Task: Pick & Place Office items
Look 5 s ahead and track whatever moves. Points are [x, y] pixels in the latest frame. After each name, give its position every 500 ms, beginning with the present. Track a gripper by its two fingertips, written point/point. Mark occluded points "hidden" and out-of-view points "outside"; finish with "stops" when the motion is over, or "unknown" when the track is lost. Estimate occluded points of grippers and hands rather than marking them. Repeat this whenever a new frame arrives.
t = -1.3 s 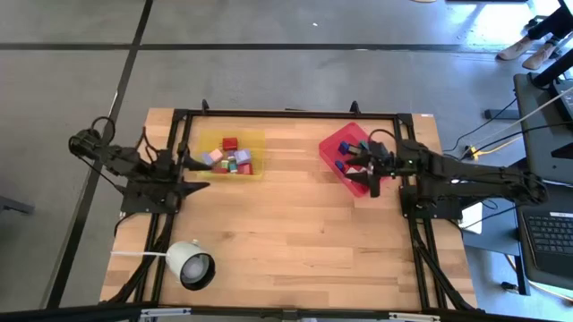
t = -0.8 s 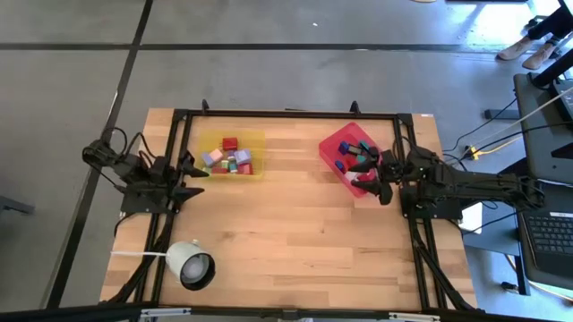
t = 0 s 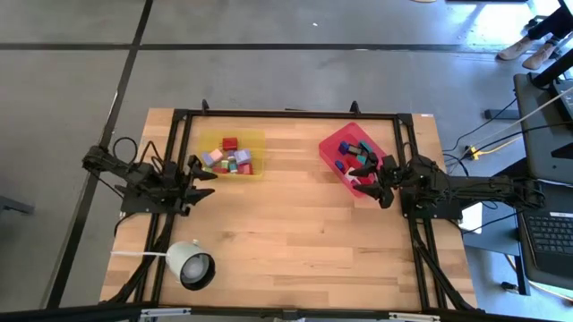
robot's left gripper: [218, 177]/[216, 190] [203, 140]/[211, 148] [195, 136]/[204, 141] stops
robot's right gripper: [353, 187]/[349, 174] [349, 162]/[354, 152] stops

